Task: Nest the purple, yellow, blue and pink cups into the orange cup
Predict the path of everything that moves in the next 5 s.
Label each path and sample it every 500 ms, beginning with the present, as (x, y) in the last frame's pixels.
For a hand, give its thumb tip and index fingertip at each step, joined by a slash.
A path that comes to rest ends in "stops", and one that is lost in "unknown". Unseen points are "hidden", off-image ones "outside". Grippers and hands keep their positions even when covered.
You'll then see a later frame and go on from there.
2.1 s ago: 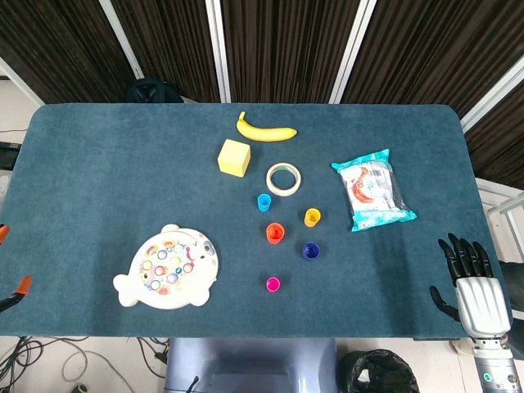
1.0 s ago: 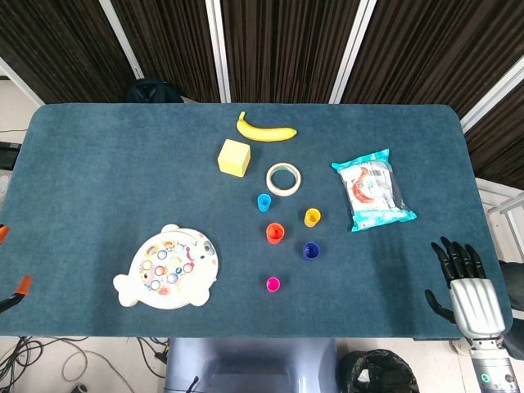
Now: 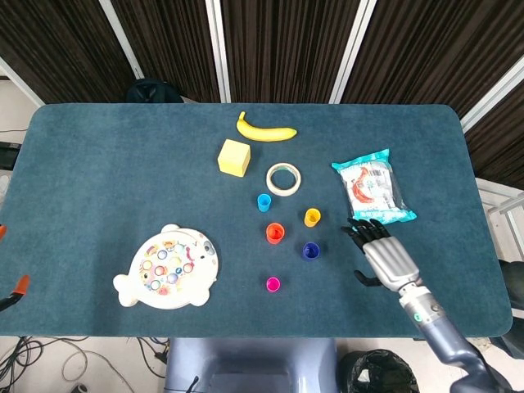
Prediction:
purple cup: (310, 251) (310, 251) (310, 251) (310, 251) (310, 251) (308, 248) (300, 236) (280, 227) (276, 227) stops
right robot hand: (356, 272)/(341, 228) (332, 270)/(319, 233) (320, 266)/(309, 236) (316, 263)/(307, 238) (313, 260)/(308, 240) (311, 257)/(306, 237) (303, 245)/(298, 225) (283, 236)/(277, 216) stops

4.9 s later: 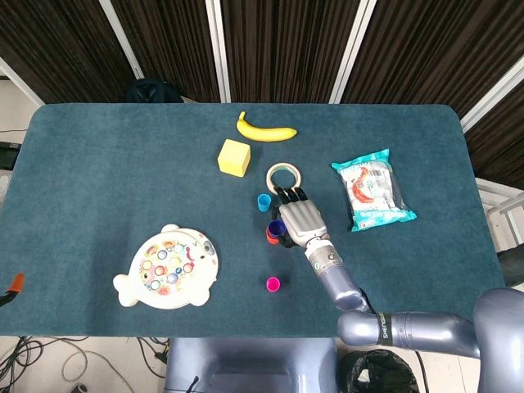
yellow cup: hidden (312, 217) hidden (312, 217) (312, 217) (312, 217) (312, 217) (312, 219) (311, 214) (289, 227) (278, 226)
right robot hand: (280, 237)/(274, 218) (280, 240)/(270, 212) (287, 235)/(274, 197) (314, 231)/(307, 194) (315, 229)/(308, 198) (314, 227)/(308, 201) (314, 226)/(309, 205) (314, 226)/(311, 209) (314, 223)/(310, 205) (293, 235)/(288, 216) (282, 235)/(277, 215)

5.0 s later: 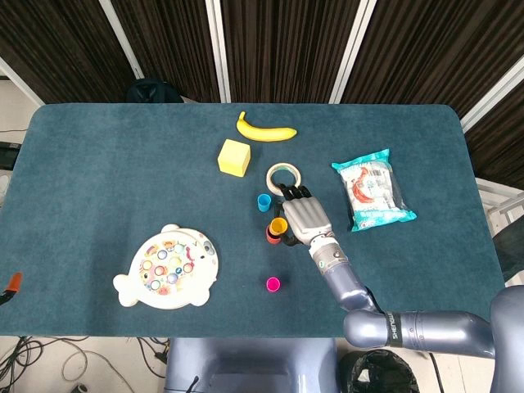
right robot hand: (282, 235)/(277, 215) (285, 233)/(280, 215) (285, 237)/(280, 219) (283, 240)/(277, 218) (281, 233)/(272, 201) (275, 219)/(267, 188) (267, 215)/(261, 188) (264, 214)/(260, 192) (263, 210)/(261, 191) stops

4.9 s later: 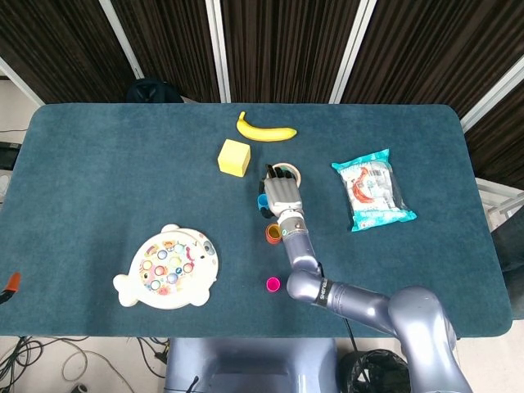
light blue cup: (264, 202) (264, 202) (261, 198) (270, 205) (285, 221) (284, 225) (279, 228) (277, 229) stops
right robot hand: (263, 209)/(261, 192) (262, 208)/(261, 192) (260, 205)/(258, 189) (269, 214)/(266, 196) (286, 229)/(281, 211) (285, 233)/(280, 215) (279, 236)/(274, 219) (277, 237)/(273, 220) (278, 238)/(273, 219) (279, 240)/(268, 203) (298, 269)/(283, 234)

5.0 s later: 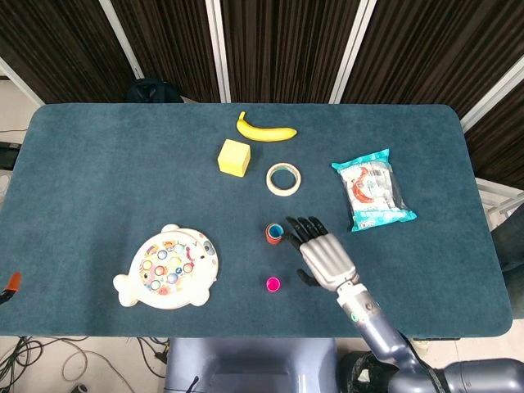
pink cup: (273, 284) (273, 284) (273, 284) (273, 284) (273, 284) (273, 284) (273, 284) (271, 285) (272, 280) (271, 254) (269, 231)
right robot hand: (299, 271)/(284, 236) (300, 291)/(278, 261) (290, 295)/(269, 267) (282, 296)/(263, 270) (278, 291)/(264, 270) (277, 291)/(264, 271) (277, 291)/(265, 273) (275, 291)/(264, 274) (276, 286)/(266, 270) (275, 261)/(266, 243) (272, 238)/(264, 220)

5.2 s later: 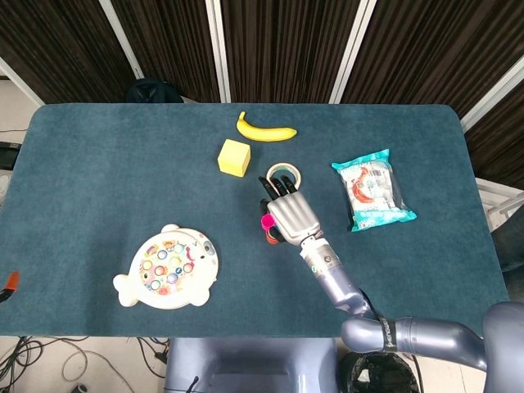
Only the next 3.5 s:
pink cup: (268, 222) (275, 222) (279, 226) (278, 229) stops
right robot hand: (271, 229)/(264, 212) (279, 228)/(272, 212) (283, 233)/(275, 215) (282, 237)/(275, 219) (283, 238)/(268, 201) (320, 234)/(310, 187) (394, 264)/(393, 216) (428, 291)/(431, 244)

